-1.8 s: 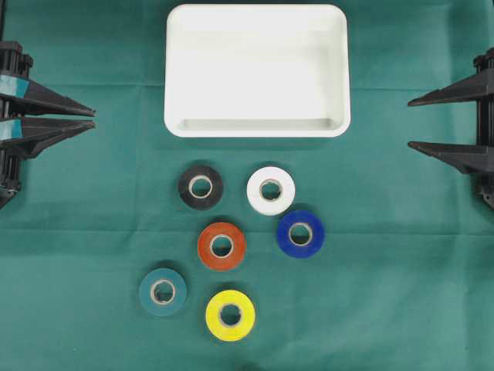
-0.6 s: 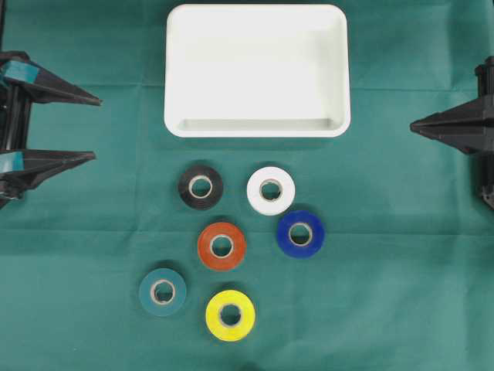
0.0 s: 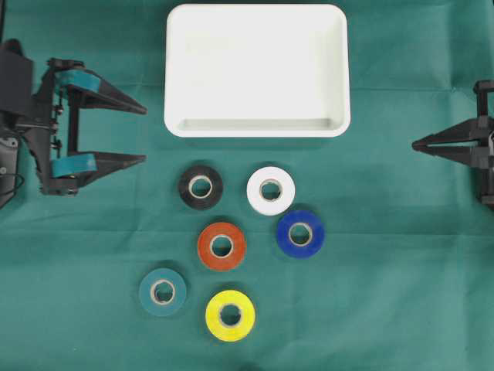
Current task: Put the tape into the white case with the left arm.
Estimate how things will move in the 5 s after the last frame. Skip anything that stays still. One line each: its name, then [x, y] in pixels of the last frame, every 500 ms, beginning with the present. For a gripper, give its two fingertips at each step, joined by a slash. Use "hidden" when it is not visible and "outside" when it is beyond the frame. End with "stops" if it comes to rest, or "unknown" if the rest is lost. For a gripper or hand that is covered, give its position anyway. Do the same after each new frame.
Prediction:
robot's left gripper: [145, 105]/[142, 166] [175, 121]/[174, 177] [183, 126]/[183, 181] [182, 151]/[176, 206] [179, 181]/[167, 238] [221, 193]/[210, 248] [269, 208]/[259, 264] [300, 224]/[290, 278] [307, 226]/[299, 276] [308, 229]/[300, 278] [299, 245]/[296, 259]
robot's right gripper: [425, 137]/[425, 137] [426, 146]/[426, 146] stops

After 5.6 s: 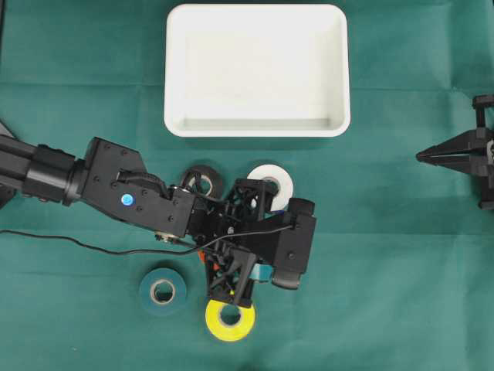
blue tape roll: [281, 236] [255, 176] [221, 94] [213, 63] [213, 66] stops
robot's left gripper: [287, 251]/[283, 267] [263, 188]/[263, 202] [227, 95]/[230, 108] [221, 57]/[225, 70] [216, 50]/[227, 89] [200, 51]/[211, 96] [157, 73]/[165, 121] [137, 86]/[144, 136] [138, 135]/[133, 186] [136, 158]/[126, 209] [159, 162]/[149, 213]

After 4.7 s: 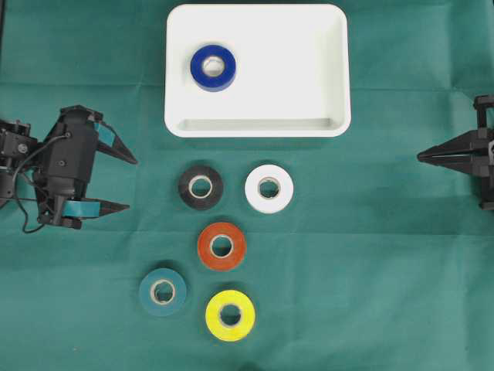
white tape roll: [269, 189] [269, 189] [269, 189] [269, 189] [269, 189] [269, 189] [269, 189] [269, 191] [265, 159] [262, 121] [262, 74]
robot's left gripper: [137, 159]/[127, 210] [181, 165]/[172, 215] [241, 175]/[232, 224] [269, 180]/[262, 229] [270, 183]/[264, 230] [276, 188]/[270, 233] [276, 201]/[273, 218] [277, 205]/[275, 219] [272, 204]/[269, 220] [272, 132]/[271, 147] [270, 75]/[271, 90]

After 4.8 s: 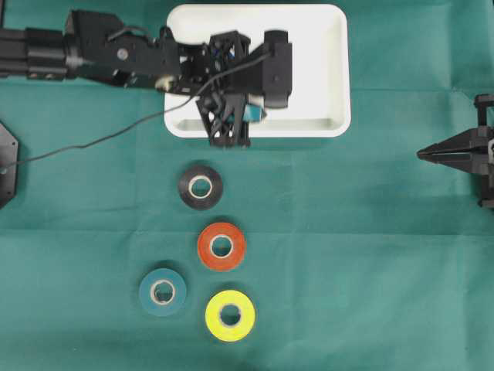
white tape roll: [261, 83] [265, 60] [266, 71] stops
robot's left gripper: [270, 95]/[270, 110] [273, 70]/[274, 84] [273, 56]/[274, 101] [262, 57]/[263, 100] [214, 59]/[216, 104] [163, 76]/[164, 121] [134, 84]/[135, 129] [139, 104]/[135, 149] [137, 152]/[124, 196] [121, 188]/[100, 228] [116, 193]/[94, 232]

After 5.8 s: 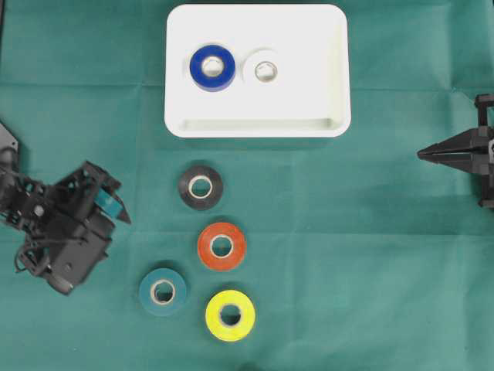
teal tape roll: [163, 291] [163, 291] [163, 291] [163, 291] [166, 283] [170, 273] [174, 263] [196, 189] [219, 111] [227, 81] [226, 77]
robot's left gripper: [133, 224]/[106, 262] [175, 257]/[147, 293] [187, 267]/[159, 303] [192, 267]/[165, 300] [182, 275]/[175, 284] [182, 279]/[175, 289] [186, 256]/[179, 267] [208, 167]/[205, 179] [226, 81]/[224, 94] [240, 43]/[240, 55] [233, 51]/[233, 63]

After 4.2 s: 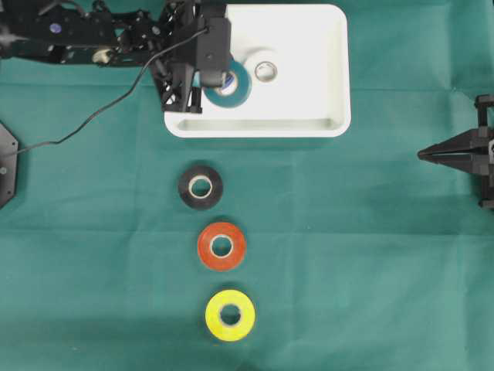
teal tape roll: [227, 83] [226, 80] [208, 90] [200, 95] stops
robot's left gripper: [233, 58]/[232, 70] [241, 46]/[240, 57] [213, 67]/[213, 78] [206, 53]/[205, 94] [205, 43]/[204, 95] [164, 62]/[161, 119] [132, 86]/[127, 142] [103, 127]/[95, 182] [88, 145]/[77, 199] [111, 148]/[101, 202] [158, 171]/[143, 221]

